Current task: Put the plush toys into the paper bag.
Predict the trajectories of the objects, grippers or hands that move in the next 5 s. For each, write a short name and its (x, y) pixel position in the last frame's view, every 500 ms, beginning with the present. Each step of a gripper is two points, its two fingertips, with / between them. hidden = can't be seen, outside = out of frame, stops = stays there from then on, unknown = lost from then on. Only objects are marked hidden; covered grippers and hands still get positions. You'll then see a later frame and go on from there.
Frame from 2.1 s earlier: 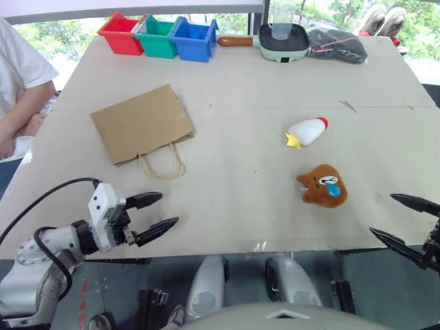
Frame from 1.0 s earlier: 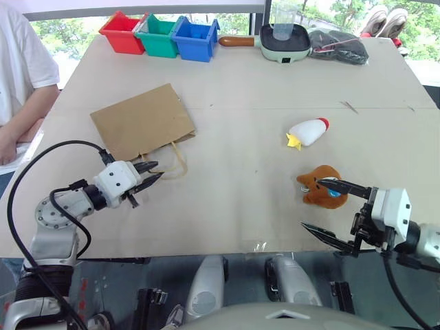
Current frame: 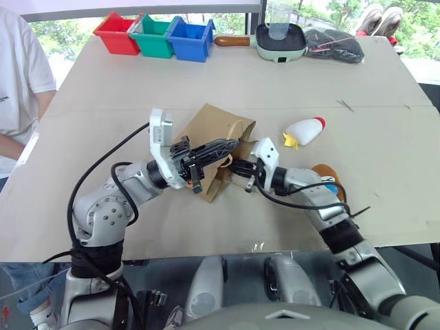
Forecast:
brown paper bag: (210, 151) (188, 148) (187, 144) (188, 144) (188, 146) (188, 147) (189, 147) (195, 147) (196, 147) (199, 140) (207, 141)
brown bear plush: (321, 186) (317, 186) (314, 184) (316, 185) (310, 177) (292, 154) (248, 144) (209, 147) (212, 147) (214, 144) (219, 145)
white chicken plush: (305, 131) (300, 132) (297, 132) (299, 131) (300, 130) (300, 130) (300, 130) (301, 129) (303, 130) (305, 131) (267, 130)
left gripper: (239, 140)/(239, 144) (194, 82)/(196, 85) (176, 66)/(178, 69) (187, 82)/(189, 86) (203, 100)/(205, 102) (206, 99)/(208, 102) (212, 97)/(214, 101) (219, 96)/(220, 99) (205, 94)/(206, 97) (196, 84)/(197, 87) (212, 81)/(213, 83)
right gripper: (227, 162)/(226, 166) (200, 162)/(200, 166) (203, 161)/(204, 167) (236, 149)/(227, 167) (269, 137)/(252, 161) (274, 138)/(265, 154) (245, 141)/(243, 151) (208, 140)/(208, 152) (228, 126)/(228, 156) (297, 125)/(289, 141) (269, 129)/(266, 140)

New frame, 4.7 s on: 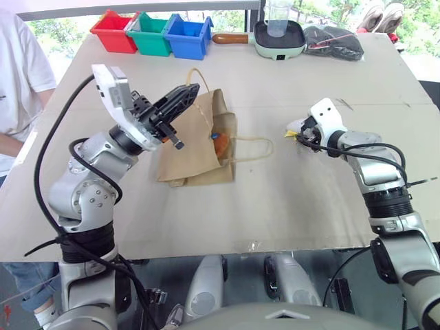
brown paper bag: (199, 140) (213, 142) (183, 140) (201, 156) (192, 162) (189, 167) (182, 169) (191, 160) (209, 152) stops
brown bear plush: (212, 144) (223, 145) hidden hidden hidden hidden hidden hidden (223, 143) (220, 143) (218, 143)
white chicken plush: (304, 128) (242, 132) (209, 153) (231, 166) (221, 170) (217, 173) (212, 174) (224, 161) (243, 148) (245, 144) (242, 144)
left gripper: (198, 84)/(199, 87) (221, 78)/(222, 81) (234, 83)/(236, 86) (224, 81)/(225, 85) (216, 97)/(218, 100) (217, 100)/(218, 103) (216, 102)/(218, 105) (206, 85)/(209, 88) (192, 82)/(195, 85) (174, 98)/(178, 101) (161, 108)/(165, 111)
right gripper: (298, 129)/(295, 136) (250, 130)/(247, 142) (206, 153)/(208, 165) (233, 165)/(235, 178) (220, 166)/(221, 178) (216, 170)/(219, 182) (208, 172)/(211, 186) (233, 158)/(231, 178) (274, 148)/(265, 163) (277, 144)/(267, 150) (266, 137)/(261, 140)

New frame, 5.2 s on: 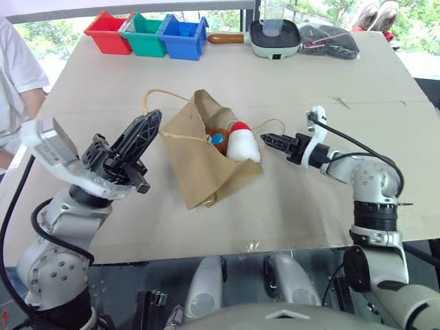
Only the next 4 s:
brown paper bag: (210, 150) (211, 146) (229, 124) (232, 124) (236, 124) (236, 122) (235, 121) (243, 131) (251, 139)
brown bear plush: (217, 144) (218, 138) (238, 118) (241, 117) (245, 118) hidden hidden hidden hidden
white chicken plush: (242, 145) (235, 138) (224, 118) (226, 117) (230, 117) (230, 110) (230, 103) (245, 116) (256, 126)
left gripper: (158, 110)/(162, 113) (154, 106)/(157, 109) (162, 67)/(164, 71) (162, 103)/(172, 114) (198, 146)/(214, 165) (199, 137)/(210, 150) (199, 129)/(205, 134) (200, 131)/(204, 136) (182, 148)/(192, 162)
right gripper: (262, 135)/(261, 137) (251, 111)/(250, 113) (257, 78)/(256, 81) (300, 114)/(286, 134) (261, 147)/(258, 152) (268, 149)/(262, 161) (275, 150)/(266, 170) (331, 153)/(312, 186) (349, 157)/(330, 190)

